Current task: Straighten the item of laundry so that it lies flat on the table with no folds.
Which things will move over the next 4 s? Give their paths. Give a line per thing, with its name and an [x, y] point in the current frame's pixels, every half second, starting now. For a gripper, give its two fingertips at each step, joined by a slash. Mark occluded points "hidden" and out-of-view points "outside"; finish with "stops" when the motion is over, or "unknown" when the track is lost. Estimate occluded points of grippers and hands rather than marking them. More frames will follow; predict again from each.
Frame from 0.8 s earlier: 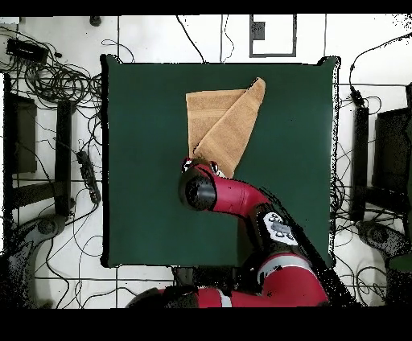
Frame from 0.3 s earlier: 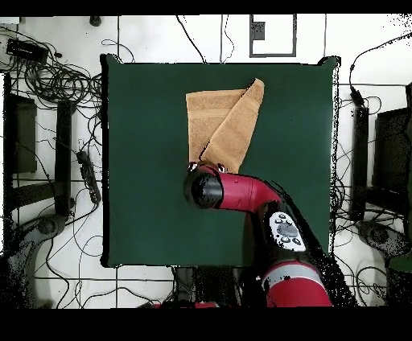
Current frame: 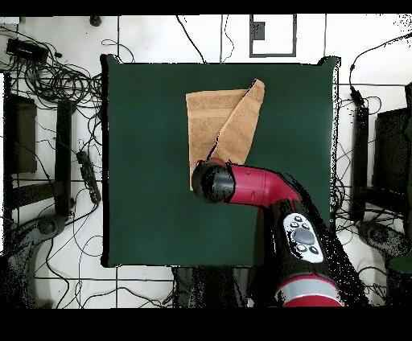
tan towel: [222, 133] [223, 135] [227, 136] [228, 136] [229, 135] [233, 137] [239, 140] stops
gripper: [215, 166]/[215, 166] [241, 162]/[241, 162] [267, 159]/[267, 159] [265, 166]/[265, 166] [261, 166]/[261, 166] [265, 173]/[265, 173] [276, 182]/[276, 182] [277, 191]/[290, 193] [277, 196]/[290, 199]

